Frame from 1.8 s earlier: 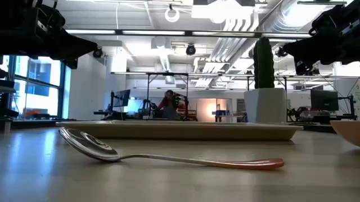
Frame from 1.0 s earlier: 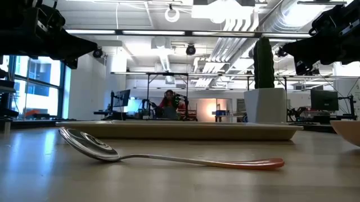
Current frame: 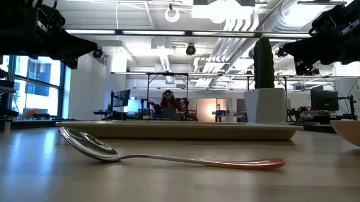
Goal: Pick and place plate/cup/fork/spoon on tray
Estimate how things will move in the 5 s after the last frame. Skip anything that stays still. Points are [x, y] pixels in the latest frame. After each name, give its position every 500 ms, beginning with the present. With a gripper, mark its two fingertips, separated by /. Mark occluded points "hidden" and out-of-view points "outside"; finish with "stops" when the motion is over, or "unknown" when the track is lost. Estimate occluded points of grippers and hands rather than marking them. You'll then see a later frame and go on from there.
orange round plate: [348, 132] [348, 132] [348, 132] [348, 132] [348, 132] [348, 132] [348, 132] [348, 132] [347, 132] [345, 131] [323, 112]
robot's left gripper: [97, 47]/[97, 47] [99, 36]/[98, 36] [100, 40]/[100, 40] [105, 39]/[105, 39] [116, 46]/[118, 42] [122, 59]/[125, 54] [151, 52]/[154, 46] [193, 46]/[198, 37] [211, 41]/[219, 31] [202, 45]/[208, 38] [190, 49]/[195, 43]
robot's right gripper: [284, 49]/[284, 49] [284, 49]/[284, 49] [276, 56]/[276, 56] [275, 52]/[275, 52] [273, 59]/[273, 59] [253, 62]/[253, 62] [253, 66]/[255, 68] [312, 75]/[316, 80] outside outside outside

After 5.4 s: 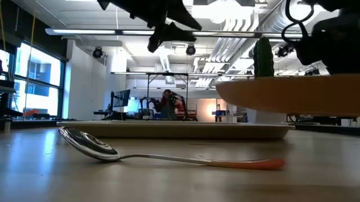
orange round plate: [299, 95] [265, 88] [233, 91] [201, 95] [181, 101] [181, 112] [181, 120] stops
robot's left gripper: [196, 39]/[201, 30] [199, 46]/[205, 32] [195, 57]/[201, 49] [184, 66]/[185, 65] [168, 106]/[169, 106] [161, 119]/[166, 118] [157, 79]/[164, 77] [166, 44]/[174, 38] [122, 48]/[131, 43] [92, 29]/[95, 24] [86, 45]/[87, 36]
robot's right gripper: [334, 99]/[334, 99] [289, 87]/[289, 87] [255, 61]/[255, 61] [242, 46]/[244, 49] [248, 47]/[256, 52] [259, 54]/[267, 58] [276, 75]/[281, 79] [275, 85]/[280, 94] [253, 71]/[255, 86] [187, 81]/[199, 91] [147, 97]/[162, 102]

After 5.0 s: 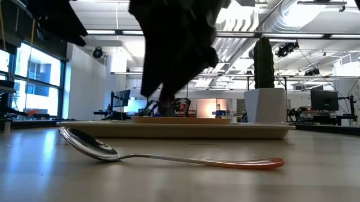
robot's left gripper: [86, 45]/[87, 36] [82, 35]/[78, 21] [80, 13]/outside [86, 35]/[86, 21] [99, 66]/[105, 58] [107, 45]/[109, 32] [95, 74]/[100, 70] [97, 94]/[104, 93] [88, 108]/[93, 109] [85, 121]/[89, 122] [84, 126]/[86, 126]
robot's right gripper: [147, 97]/[162, 102] [119, 76]/[138, 87] [137, 62]/[159, 73] [154, 63]/[182, 77] [182, 24]/[204, 35] [190, 46]/[211, 56] [217, 52]/[236, 61] [240, 72]/[250, 69] [211, 93]/[222, 95] [244, 76]/[252, 81] [248, 79]/[254, 83]

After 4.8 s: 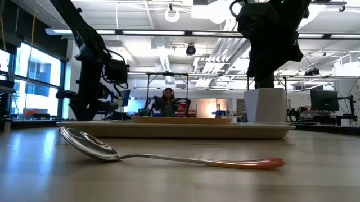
metal fork with orange handle: hidden [87, 119] [116, 72] hidden hidden [186, 11] [236, 93] [243, 107] [245, 117] [242, 120] [239, 123]
robot's left gripper: [82, 125]/[86, 127] [87, 119]/[88, 119] [133, 52]/[133, 51] outside outside [176, 9]/[176, 6] [165, 30]/[168, 17] [157, 42]/[162, 31] [157, 43]/[162, 32] [138, 64]/[145, 55] [112, 78]/[120, 70]
robot's right gripper: [249, 78]/[255, 82] [238, 79]/[243, 82] [188, 42]/[190, 46] outside/[175, 3] outside [176, 7]/[176, 7] [219, 80]/[219, 80] [237, 114]/[237, 114] [242, 118]/[243, 119] [243, 119]/[250, 124] [243, 115]/[249, 118]

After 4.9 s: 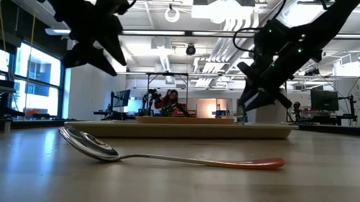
orange round plate: [185, 120] [185, 120] [168, 120] stops
metal spoon with orange handle: [170, 153] [170, 153] [170, 153] [170, 153] [170, 153] [170, 153] [170, 153] [170, 153] [170, 153] [171, 153] [179, 152]
robot's left gripper: [117, 75]/[125, 67] [113, 79]/[121, 72] [111, 79]/[119, 71] [111, 77]/[118, 69] [111, 77]/[118, 70] [113, 74]/[120, 66] [121, 56]/[125, 45] [101, 43]/[97, 29] [71, 47]/[63, 32] [63, 45]/[54, 28] [67, 45]/[60, 29]
robot's right gripper: [238, 105]/[244, 110] [241, 114]/[242, 115] [224, 120]/[224, 120] [240, 119]/[240, 119] [243, 123]/[243, 123] [237, 115]/[237, 115] [206, 69]/[206, 69] [185, 52]/[190, 61] [139, 139]/[151, 140] [174, 164]/[181, 160] [183, 172]/[184, 171]

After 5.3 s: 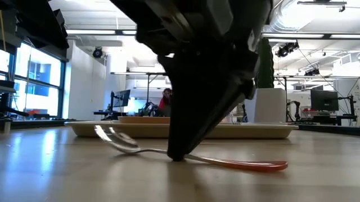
metal spoon with orange handle: [188, 153] [206, 106] [215, 63] [213, 26] [208, 35] [212, 37] [215, 47] [218, 56] [220, 66] [206, 85] [192, 103]
robot's left gripper: [66, 47]/[58, 33] [88, 40]/[85, 24] [132, 17]/outside [165, 22]/[168, 5] [172, 29]/[176, 14] [175, 27]/[176, 25] [180, 20]/[180, 20] [184, 6]/outside [151, 15]/[154, 2] [134, 20]/[137, 10] [129, 29]/[134, 20]
robot's right gripper: [181, 162]/[181, 162] [199, 90]/[199, 90] [200, 63]/[200, 63] [206, 32]/[206, 32] [202, 39]/[202, 39] [203, 40]/[203, 40] [205, 31]/[205, 31] [223, 34]/[223, 34] [221, 66]/[221, 66] [208, 81]/[208, 81] [193, 90]/[193, 90]

